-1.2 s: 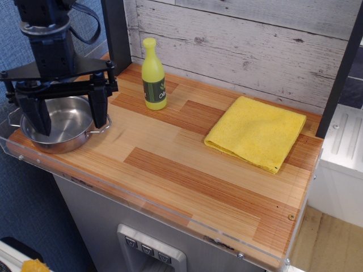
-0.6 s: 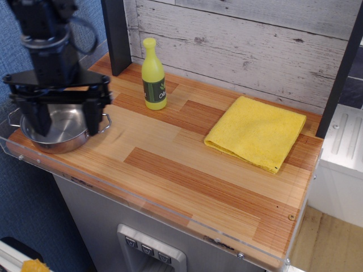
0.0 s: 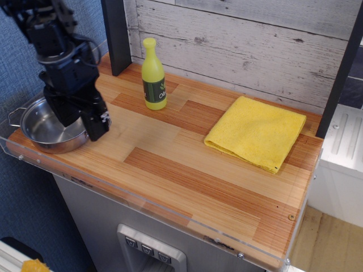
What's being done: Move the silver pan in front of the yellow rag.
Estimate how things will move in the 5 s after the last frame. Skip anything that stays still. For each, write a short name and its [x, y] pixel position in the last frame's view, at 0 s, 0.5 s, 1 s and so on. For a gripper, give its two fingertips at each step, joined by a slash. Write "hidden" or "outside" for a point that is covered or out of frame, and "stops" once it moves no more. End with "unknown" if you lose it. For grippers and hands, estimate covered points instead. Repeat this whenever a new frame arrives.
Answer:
silver pan: [58, 124] [58, 124] [58, 124] [58, 123] [58, 120] [63, 119] [105, 149] [153, 170] [191, 180] [207, 188] [210, 189]
black robot gripper: [67, 125]/[95, 139] [67, 131]/[88, 152] [66, 139]/[81, 158] [66, 139]/[77, 152] [68, 138]/[76, 145] [75, 138]/[81, 142] [125, 171]/[131, 175] [177, 194]/[183, 199] [214, 207]/[221, 213] [223, 216]/[234, 230] [197, 190]/[221, 212]

